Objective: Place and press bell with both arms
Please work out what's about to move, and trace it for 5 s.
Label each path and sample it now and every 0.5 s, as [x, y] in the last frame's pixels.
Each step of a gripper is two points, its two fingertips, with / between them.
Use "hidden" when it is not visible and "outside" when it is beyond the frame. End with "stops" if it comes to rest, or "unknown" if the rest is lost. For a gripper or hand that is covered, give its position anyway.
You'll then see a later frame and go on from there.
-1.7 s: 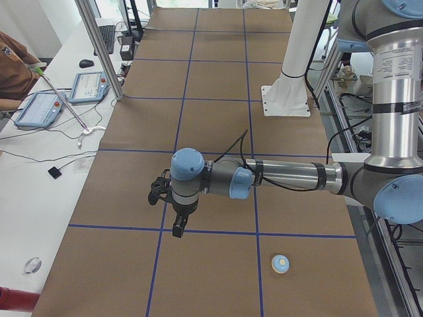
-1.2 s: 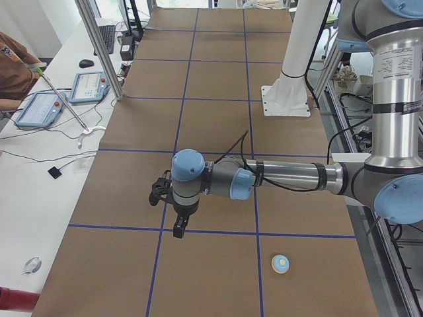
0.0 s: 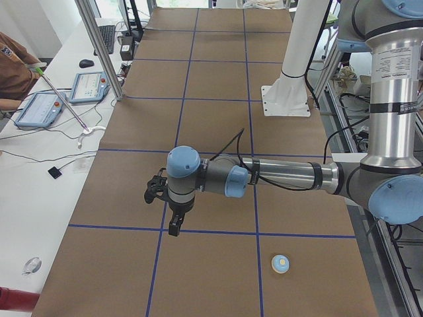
robot's left gripper: [176, 232]/[185, 210] [176, 224]/[183, 203] [199, 200]/[197, 183] [232, 207]/[218, 196] [262, 217]/[239, 214] [273, 224]/[248, 225] [275, 234]/[252, 238] [278, 242]/[257, 248] [285, 248]/[265, 255] [290, 251]/[270, 259] [292, 255]/[271, 264]

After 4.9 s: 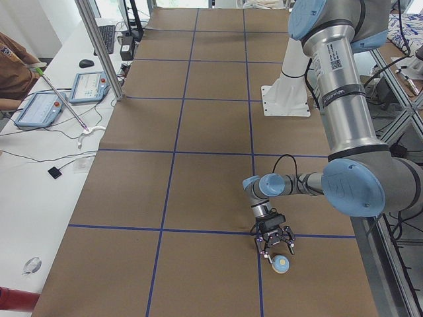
small blue bell: [280, 264] [282, 265] [284, 266] [286, 266] [291, 262] [292, 258] [247, 240] [204, 215] [168, 174] [157, 138] [166, 115]
robot's left gripper: [292, 255]/[271, 263] [292, 260]/[271, 268] [293, 262]/[274, 270] [295, 267]/[280, 273] [307, 267]/[290, 273] [303, 260]/[286, 265] [256, 245]/[240, 246] [208, 224]/[194, 223] [164, 180]/[154, 176] [156, 143]/[152, 135] [165, 118]/[166, 108]

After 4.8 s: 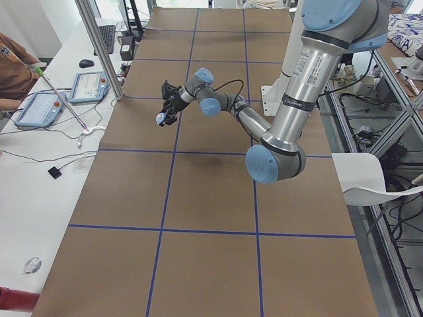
small blue bell: [161, 119] [172, 109] [182, 98] [187, 94] [189, 91] [190, 92] [192, 92] [193, 94] stops
robot's left gripper: [160, 127]/[159, 118] [174, 106]/[176, 97] [182, 101]/[185, 93] [184, 95]/[188, 88] [185, 95]/[189, 88] [187, 95]/[191, 89] [188, 96]/[192, 89] [189, 96]/[193, 90] [189, 94]/[195, 85] [180, 88]/[187, 79] [160, 96]/[167, 86]
robot's right gripper: [210, 6]/[211, 2] [210, 6]/[211, 2] [210, 6]/[212, 2] [210, 7]/[212, 3] [211, 7]/[212, 3] [211, 8]/[212, 4] [211, 8]/[213, 4] [211, 8]/[213, 4] [211, 8]/[213, 4] [207, 7]/[209, 3] [200, 8]/[201, 5]

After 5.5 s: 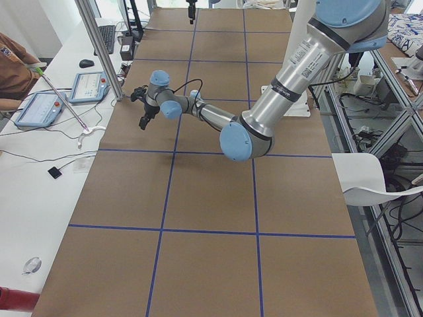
robot's left gripper: [143, 128]/[152, 118] [137, 159]/[148, 147] [134, 176]/[147, 164] [136, 182]/[149, 170] [137, 183]/[150, 170] [137, 183]/[150, 170] [137, 183]/[151, 171] [138, 184]/[151, 171] [138, 184]/[151, 171] [133, 192]/[148, 178] [130, 205]/[146, 189]
robot's right gripper: [192, 24]/[194, 20] [191, 46]/[193, 40] [193, 61]/[195, 57] [195, 73]/[195, 73] [196, 84]/[196, 84] [195, 88]/[195, 88] [195, 90]/[195, 90] [197, 91]/[197, 91] [191, 83]/[192, 81] [194, 60]/[195, 54] [201, 39]/[200, 33]

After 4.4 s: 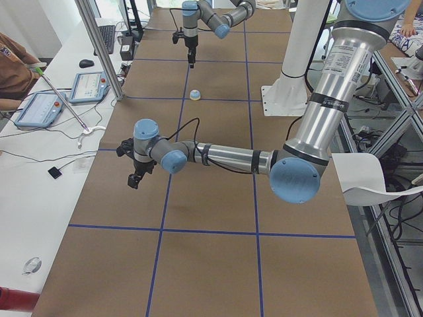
robot's left gripper: [136, 188]/[149, 174] [128, 202]/[145, 187] [140, 215]/[155, 196] [164, 230]/[176, 209] [174, 234]/[186, 212] [175, 233]/[186, 212] [175, 234]/[186, 212] [181, 237]/[191, 215] stops
robot's right gripper: [192, 67]/[194, 62] [199, 45]/[198, 39] [204, 22]/[202, 16] [211, 10]/[209, 5] [214, 10]/[213, 5] stops

